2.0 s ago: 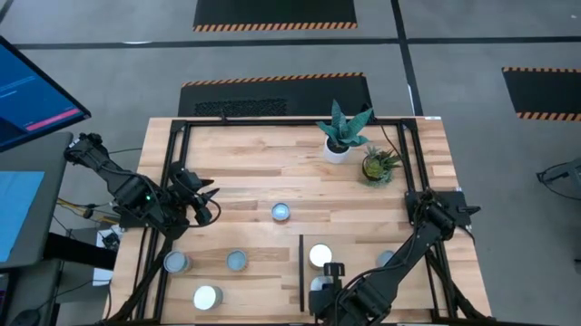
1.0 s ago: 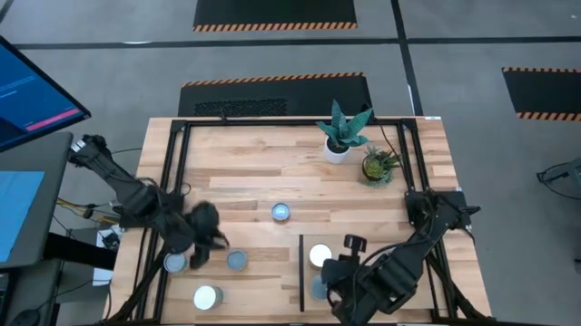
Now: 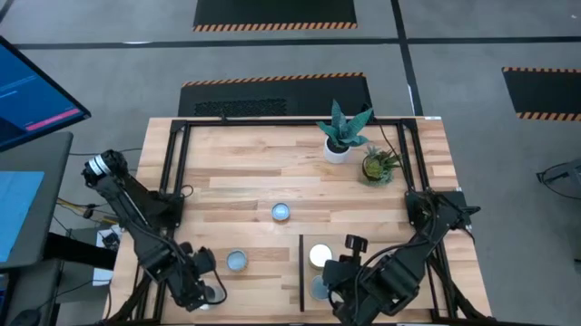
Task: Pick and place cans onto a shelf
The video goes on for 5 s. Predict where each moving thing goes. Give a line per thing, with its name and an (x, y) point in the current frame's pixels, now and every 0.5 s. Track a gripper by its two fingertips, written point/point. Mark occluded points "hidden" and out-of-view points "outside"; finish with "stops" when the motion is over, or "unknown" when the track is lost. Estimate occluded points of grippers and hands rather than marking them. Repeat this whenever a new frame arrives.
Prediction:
green can with white top: (208, 297) (208, 297) (211, 293) (218, 292) (234, 256) (259, 218) (286, 211) (312, 205) (311, 214) stops
robot's left gripper: (198, 279)/(201, 289) (200, 280)/(203, 290) (201, 285)/(202, 290) (207, 277)/(207, 277) (224, 244)/(224, 244) (256, 201)/(256, 201) (289, 184)/(289, 184) (310, 194)/(310, 194) (311, 202)/(311, 202) stops
robot's right gripper: (330, 275)/(332, 267) (333, 278)/(335, 270) (333, 278)/(335, 270) (333, 278)/(335, 270) (338, 286)/(340, 278) (345, 295)/(348, 286) (346, 296)/(349, 288) (358, 310)/(362, 303) (362, 311)/(364, 307) stops

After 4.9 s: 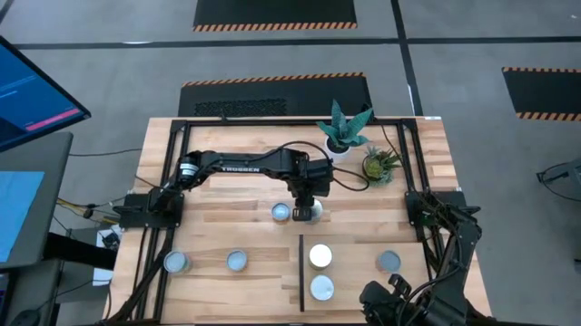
pink and green can: (177, 263) (177, 263) (177, 263) (177, 263) (177, 263) (177, 263) (177, 263) (182, 260) (202, 245) (225, 231) (256, 223)
robot's left gripper: (310, 202)/(310, 205) (299, 189)/(299, 194) (246, 212)/(245, 217) (194, 230)/(196, 235) (174, 240)/(176, 245) (168, 252)/(170, 257) (168, 251)/(174, 259) (169, 254)/(175, 262) (189, 249)/(189, 250) (222, 217)/(222, 217) (251, 215)/(251, 215)
robot's right gripper: (364, 313)/(366, 309) (361, 310)/(363, 305) (366, 299)/(368, 296) (362, 266)/(363, 262) (367, 230)/(368, 226) (365, 227)/(367, 224) (366, 229)/(368, 225) (367, 231)/(369, 227) (372, 238)/(374, 235) (378, 249)/(380, 246) (382, 265)/(384, 262)

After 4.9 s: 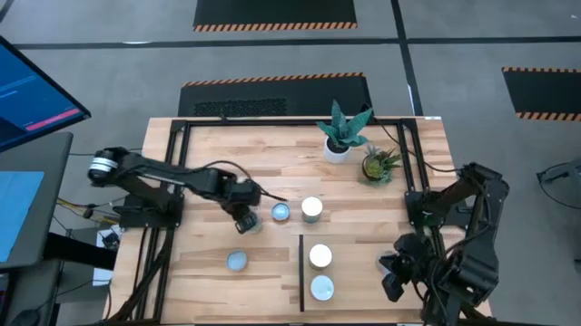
pink and green can: (251, 223) (279, 224) (282, 230) stops
robot's left gripper: (245, 213)/(245, 213) (274, 221)/(274, 221) (281, 219)/(282, 226) (258, 212)/(258, 221) (230, 214)/(231, 222) (226, 222)/(229, 229) (229, 214)/(232, 221) stops
robot's right gripper: (380, 261)/(383, 258) (385, 270)/(388, 268) (386, 271)/(389, 269) (358, 238)/(361, 235) (338, 202)/(340, 198) (310, 197)/(311, 194) stops

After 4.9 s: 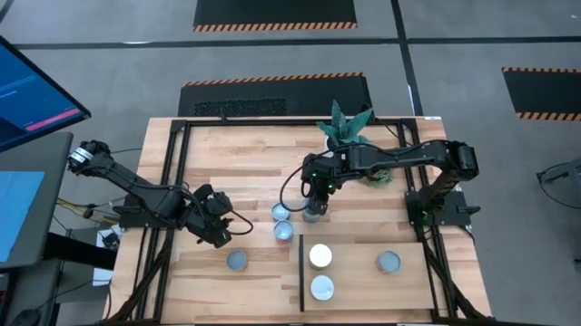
green can with white top: (311, 209) (309, 211) (308, 212) (306, 214) (309, 213) (318, 205) (347, 224) (354, 244) (349, 259) stops
robot's right gripper: (309, 201)/(312, 192) (309, 199)/(313, 191) (313, 202)/(317, 193) (310, 207)/(313, 199) (314, 203)/(314, 203) (325, 200)/(325, 200) (351, 217)/(351, 217) (364, 238)/(364, 238) (357, 250)/(357, 250) stops

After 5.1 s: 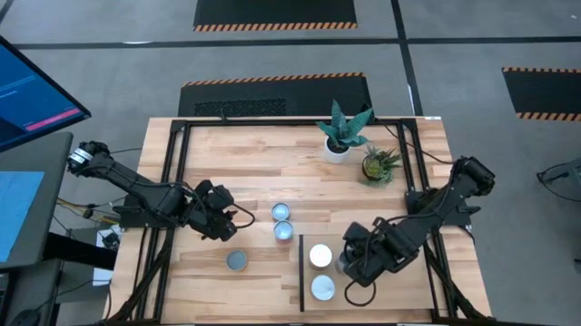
robot's left gripper: (233, 204)/(237, 211) (233, 204)/(236, 211) (233, 204)/(236, 211) (233, 204)/(236, 211) (232, 206)/(236, 213) (235, 200)/(239, 207) (257, 202)/(258, 211) (264, 206)/(261, 213) (277, 212)/(273, 218) (275, 212)/(271, 219) (267, 206)/(264, 213)
robot's right gripper: (355, 251)/(358, 247) (366, 274)/(369, 269) (367, 281)/(370, 277) (358, 267)/(361, 263) (362, 275)/(365, 271) (340, 231)/(343, 227) (326, 203)/(330, 200) (329, 213)/(333, 210) (332, 223)/(336, 219) (335, 221)/(339, 217) (338, 225)/(342, 221)

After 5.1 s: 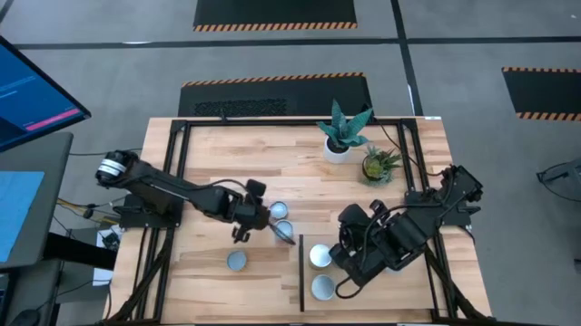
pink and green can: (283, 232) (283, 232) (283, 232) (298, 212) (314, 193) (329, 183) (346, 209) (345, 210) hidden hidden hidden
robot's left gripper: (263, 207)/(260, 214) (275, 233)/(271, 241) (278, 233)/(274, 240) (278, 231)/(277, 232) (292, 199)/(292, 199) (324, 194)/(324, 194) (340, 225)/(340, 225) (349, 213)/(349, 213) (334, 211)/(334, 211) stops
robot's right gripper: (339, 227)/(342, 223) (339, 229)/(343, 225) (341, 232)/(344, 228) (342, 235)/(346, 231) (352, 248)/(354, 245) (387, 284)/(387, 283) (396, 288)/(397, 287) (396, 288)/(397, 287) (392, 285)/(393, 284) stops

